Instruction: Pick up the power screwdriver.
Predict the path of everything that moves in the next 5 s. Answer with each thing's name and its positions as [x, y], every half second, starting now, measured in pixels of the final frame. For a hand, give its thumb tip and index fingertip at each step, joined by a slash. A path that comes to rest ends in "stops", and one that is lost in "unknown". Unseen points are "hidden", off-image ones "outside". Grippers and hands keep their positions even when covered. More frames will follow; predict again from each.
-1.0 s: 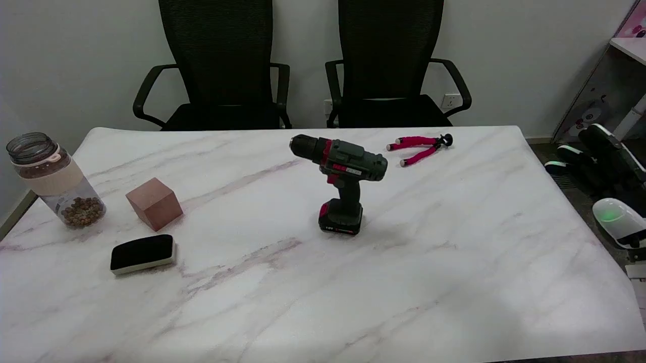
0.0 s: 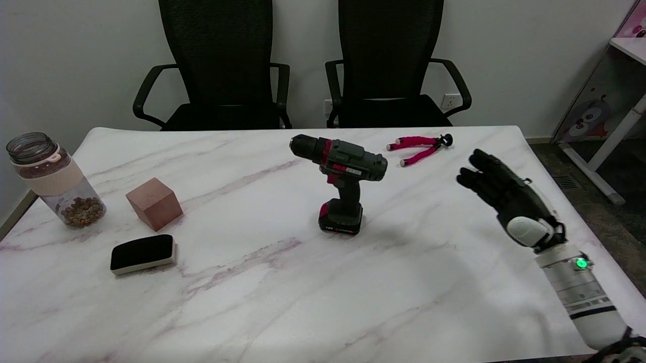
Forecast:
five-fingered robot hand: [509, 228]/[473, 155] [463, 217]/[430, 160] [416, 207]/[387, 164] [376, 198]/[350, 169] [361, 194]/[338, 176] [345, 189]/[326, 183] [336, 185]/[328, 182] [335, 182]/[330, 177] [335, 180]/[332, 170] [332, 178]/[330, 167] [325, 175]/[325, 164]

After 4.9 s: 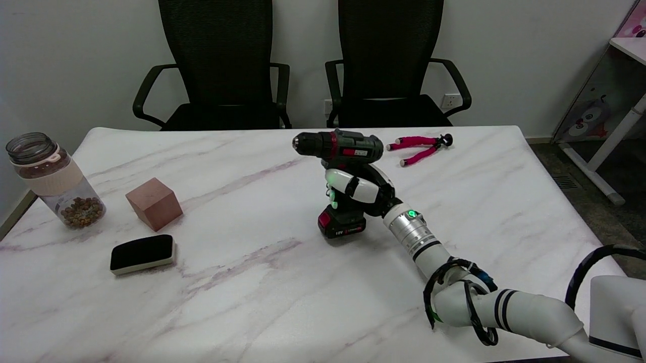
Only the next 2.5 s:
dark green and red power screwdriver: [340, 179] [338, 177] [324, 165] [319, 126] [323, 83] [323, 59]
five-fingered robot hand: [327, 176]/[325, 164] [317, 171]/[324, 160] [301, 160]/[307, 148] [295, 124]/[304, 114] [296, 83]/[305, 70] [295, 61]/[303, 47]

